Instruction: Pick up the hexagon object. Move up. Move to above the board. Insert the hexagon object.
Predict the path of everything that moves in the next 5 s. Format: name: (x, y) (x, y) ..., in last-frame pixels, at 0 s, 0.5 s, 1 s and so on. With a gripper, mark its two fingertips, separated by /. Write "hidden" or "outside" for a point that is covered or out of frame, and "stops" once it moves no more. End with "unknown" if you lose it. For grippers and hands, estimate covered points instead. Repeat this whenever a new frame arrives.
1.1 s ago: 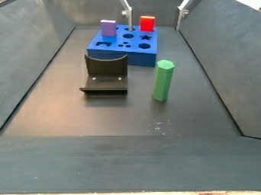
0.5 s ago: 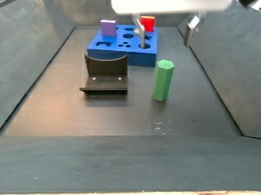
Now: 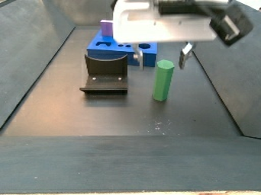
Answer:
green hexagonal peg: (163, 80) (163, 80) (160, 81) (161, 77) (160, 61) (160, 46) (159, 19) (157, 3) (156, 2) hidden hidden
gripper: (144, 70)/(178, 69) (150, 83)/(170, 82) (152, 82)/(166, 81) (154, 83)/(168, 82) (155, 69)/(170, 69) (150, 47)/(167, 48) (148, 18)/(167, 19) outside outside outside outside

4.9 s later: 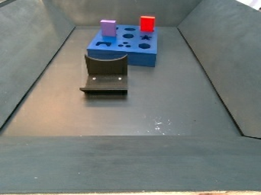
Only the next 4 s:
green hexagonal peg: hidden hidden hidden (144, 2) (144, 12) (145, 25) (146, 29) (146, 34) (140, 41)
gripper: outside outside outside outside (137, 14)/(149, 14) (138, 30)/(149, 30) (139, 32)/(150, 32) (141, 36)/(152, 36) (133, 43)/(144, 43)

